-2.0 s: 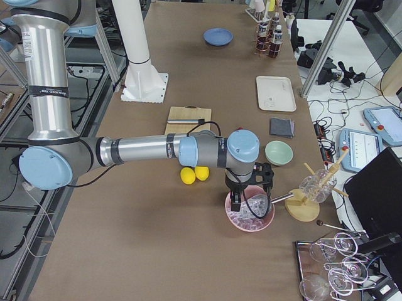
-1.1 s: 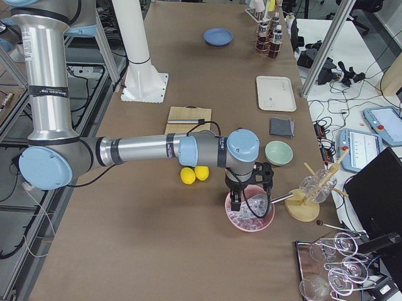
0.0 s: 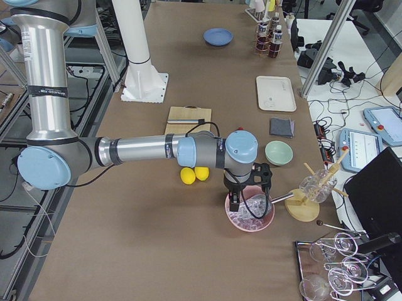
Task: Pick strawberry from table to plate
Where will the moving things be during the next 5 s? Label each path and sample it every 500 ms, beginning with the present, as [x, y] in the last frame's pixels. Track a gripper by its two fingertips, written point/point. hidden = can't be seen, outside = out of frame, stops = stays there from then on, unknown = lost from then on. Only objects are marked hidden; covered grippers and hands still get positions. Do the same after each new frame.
robot's left gripper: outside/[230, 1] outside/[230, 1] outside/[230, 2] outside/[231, 1] outside/[232, 1] [238, 1]/[233, 7] [234, 15]/[231, 19] [229, 23]/[227, 27] [228, 27]/[225, 31] [226, 32]/[225, 33] [224, 33]/[224, 33]
robot's right gripper: [233, 184]/[233, 207] [232, 185]/[232, 208] [231, 185]/[231, 208] [231, 184]/[231, 207] [234, 177]/[236, 199] [242, 161]/[244, 181] [242, 151]/[243, 170] [240, 145]/[240, 163] [239, 142]/[239, 160] [239, 141]/[238, 159] [239, 138]/[239, 155]

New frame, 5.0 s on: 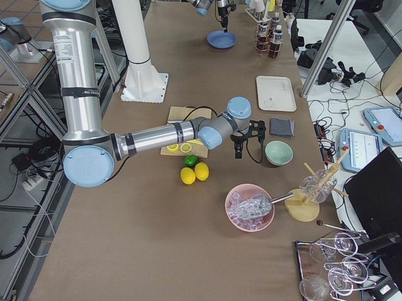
blue plate: [222, 40] [222, 36] [224, 41] [226, 53] [223, 65] [215, 78] [210, 87] stops
robot's left gripper: [224, 33]/[224, 33] [222, 31]/[222, 31] [229, 34]/[229, 34] [229, 44]/[230, 44] [219, 63]/[219, 63] [211, 73]/[211, 73] [209, 77]/[209, 77] [216, 67]/[216, 71] [228, 56]/[227, 62] [232, 52]/[232, 58] [232, 52]/[232, 57]
robot's right gripper: [239, 139]/[239, 156] [240, 134]/[239, 150] [241, 124]/[241, 140] [242, 114]/[241, 129] [241, 112]/[240, 126] [239, 112]/[238, 126] [237, 114]/[236, 128] [236, 115]/[235, 129] [236, 118]/[236, 131] [240, 120]/[239, 133] [240, 124]/[239, 136]

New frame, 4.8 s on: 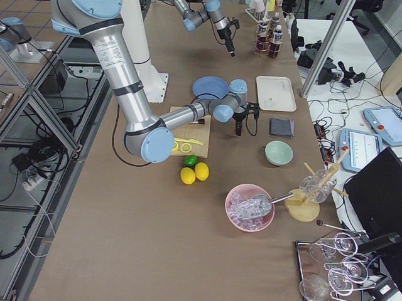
red strawberry: [240, 130] [241, 129] [241, 114] [239, 99] [223, 88] [214, 83] [215, 85] stops
robot's left gripper: [232, 52]/[232, 57] [232, 51]/[232, 57] [235, 47]/[236, 52] [241, 34]/[240, 40] [236, 19]/[234, 25] [233, 12]/[230, 19] [233, 12]/[230, 19] [234, 12]/[231, 19] [234, 12]/[231, 19] [234, 8]/[231, 14] outside/[231, 4]
robot's right gripper: [240, 123]/[239, 135] [240, 127]/[240, 132] [245, 117]/[245, 121] [238, 96]/[238, 100] [221, 83]/[221, 86] [212, 84]/[212, 87] [214, 86]/[215, 90] [214, 85]/[215, 92] [220, 79]/[220, 89] [235, 92]/[237, 103] [237, 143]/[241, 159]

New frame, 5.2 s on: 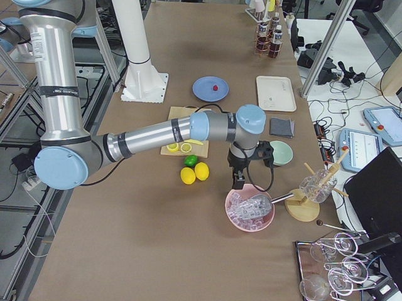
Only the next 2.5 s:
robot's right gripper: [232, 167]/[235, 187] [231, 195]/[233, 219] [232, 196]/[234, 220] stops

